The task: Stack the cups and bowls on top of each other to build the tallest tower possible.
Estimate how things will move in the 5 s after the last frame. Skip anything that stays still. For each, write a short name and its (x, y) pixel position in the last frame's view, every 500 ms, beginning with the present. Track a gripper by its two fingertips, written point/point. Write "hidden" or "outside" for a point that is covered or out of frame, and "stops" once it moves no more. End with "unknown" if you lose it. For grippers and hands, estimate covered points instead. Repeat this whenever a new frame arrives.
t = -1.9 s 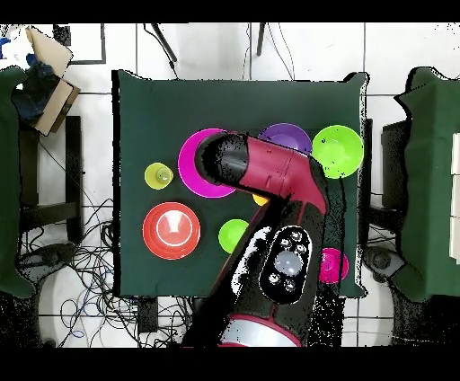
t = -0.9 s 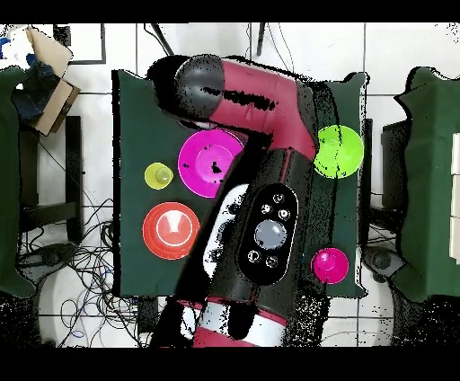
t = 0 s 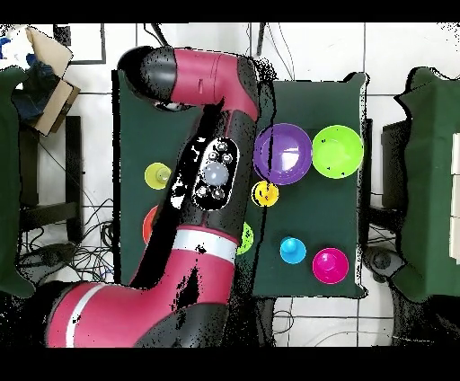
gripper: (198, 80)/(212, 89) (208, 93)/(220, 101) (206, 99)/(218, 105) (193, 100)/(205, 106) (185, 104)/(196, 110) (175, 102)/(187, 109) (167, 97)/(180, 105) (170, 111)/(182, 118) (180, 124)/(191, 132) (190, 126)/(201, 134) (195, 121)/(205, 129)

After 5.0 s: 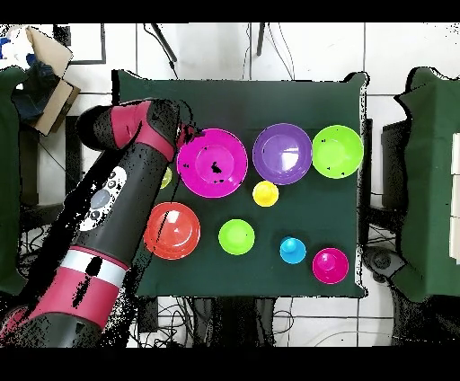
large magenta bowl: (213, 163) (213, 163) (213, 163) (213, 163) (213, 163) (213, 163) (213, 163) (214, 162) (219, 156) (217, 161) (209, 172)
gripper: (195, 121)/(205, 129) (198, 119)/(208, 126) (196, 119)/(207, 127) (196, 120)/(207, 128) (202, 124)/(212, 132) (202, 127)/(212, 136) (201, 128)/(211, 137) (200, 128)/(209, 136) (202, 127)/(203, 128) (200, 138)/(200, 138) (187, 147)/(187, 147)

